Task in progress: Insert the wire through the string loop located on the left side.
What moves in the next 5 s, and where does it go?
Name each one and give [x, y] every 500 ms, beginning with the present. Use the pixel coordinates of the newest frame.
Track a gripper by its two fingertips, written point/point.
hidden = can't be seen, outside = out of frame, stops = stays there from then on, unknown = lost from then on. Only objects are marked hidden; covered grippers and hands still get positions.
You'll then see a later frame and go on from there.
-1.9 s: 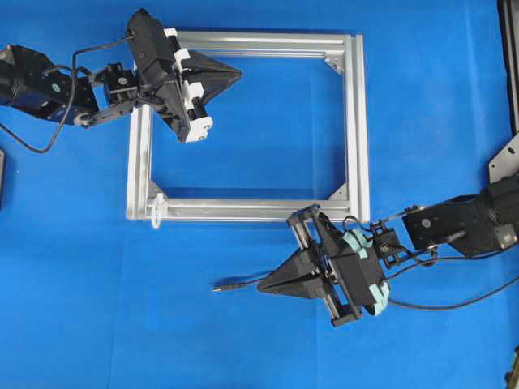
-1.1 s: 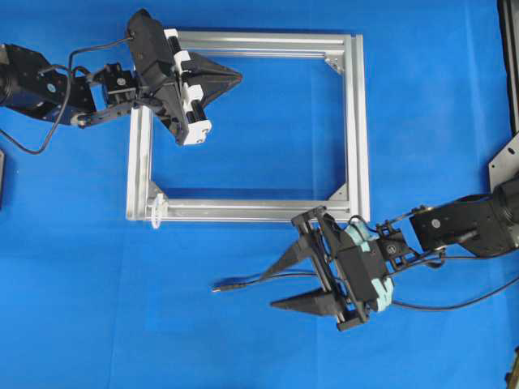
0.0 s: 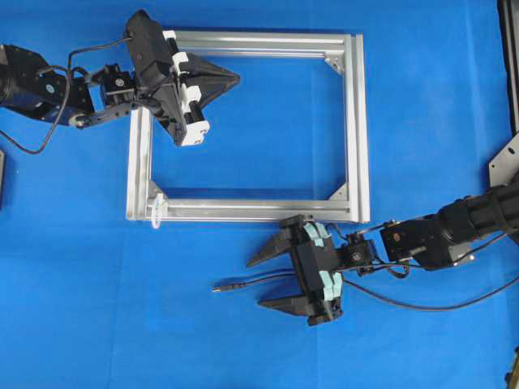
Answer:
black wire with plug: [365, 291] [365, 291] [364, 290] [364, 289] [365, 288] [365, 288] [365, 283] [365, 255] [365, 241] [353, 244] [341, 246]
robot's right gripper: [260, 308]/[251, 265] [254, 287]/[254, 286] [254, 287]/[254, 286] [256, 288]/[256, 287] [257, 288]/[257, 287] [258, 289]/[257, 288] [258, 288]/[257, 288] [254, 226]/[254, 225] [250, 208]/[250, 207] [211, 211]/[211, 210] [206, 211]/[206, 211]

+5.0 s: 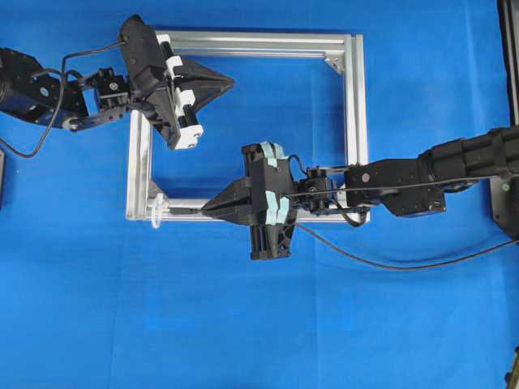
black wire with plug: [341, 246] [341, 246] [341, 246] [340, 246] [329, 244] [318, 243] stops
robot's left gripper: [234, 81]/[235, 84] [234, 80]/[235, 84] [234, 80]/[235, 84] [234, 81]/[235, 84] [234, 80]/[235, 84] [233, 81]/[234, 85] [220, 84]/[222, 87] [135, 89]/[136, 92] [109, 95]/[110, 99] [114, 184]/[114, 188] [116, 182]/[114, 195]
robot's right gripper: [206, 211]/[206, 211] [206, 211]/[206, 211] [206, 212]/[206, 211] [207, 212]/[207, 211] [182, 211]/[182, 210] [163, 207]/[163, 207] stops

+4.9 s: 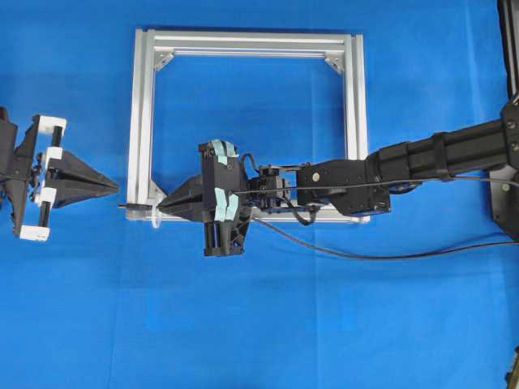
black wire with plug: [316, 242] [316, 242] [316, 242] [316, 242] [316, 242] [316, 242] [315, 242] [307, 242] [299, 242] [291, 242] [285, 241]
robot's left gripper: [115, 187]/[114, 191] [121, 162]/[113, 217] [140, 171]/[134, 224] [152, 179]/[147, 229] [151, 180]/[146, 230] [153, 200]/[152, 210] [152, 202]/[151, 209] [151, 202]/[151, 209] [141, 203]/[141, 210] [89, 201]/[88, 208] [67, 201]/[67, 208]
robot's right gripper: [163, 207]/[163, 206] [162, 206]/[163, 205] [162, 206]/[163, 205] [164, 206]/[164, 205] [164, 206]/[164, 205] [164, 206]/[164, 205] [164, 204]/[164, 203] [167, 232]/[170, 187] [175, 236]/[178, 187] [179, 239]/[181, 190] [179, 239]/[181, 190]

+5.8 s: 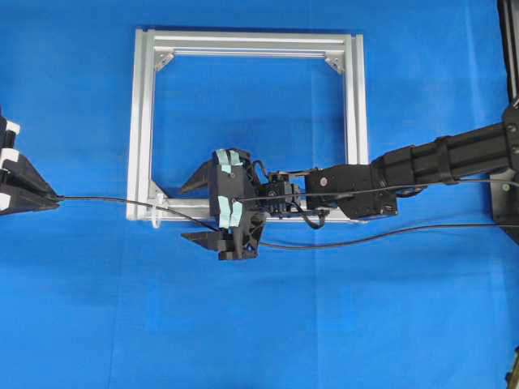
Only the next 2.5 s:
black wire with plug: [275, 240] [278, 240] [282, 241] stops
robot's left gripper: [59, 200]/[58, 208] [62, 184]/[54, 223] [63, 176]/[52, 218] [67, 173]/[55, 216] [69, 166]/[58, 208] [69, 163]/[59, 205]
robot's right gripper: [179, 238]/[181, 189] [176, 235]/[179, 184] [178, 229]/[181, 172] [185, 225]/[187, 167] stops

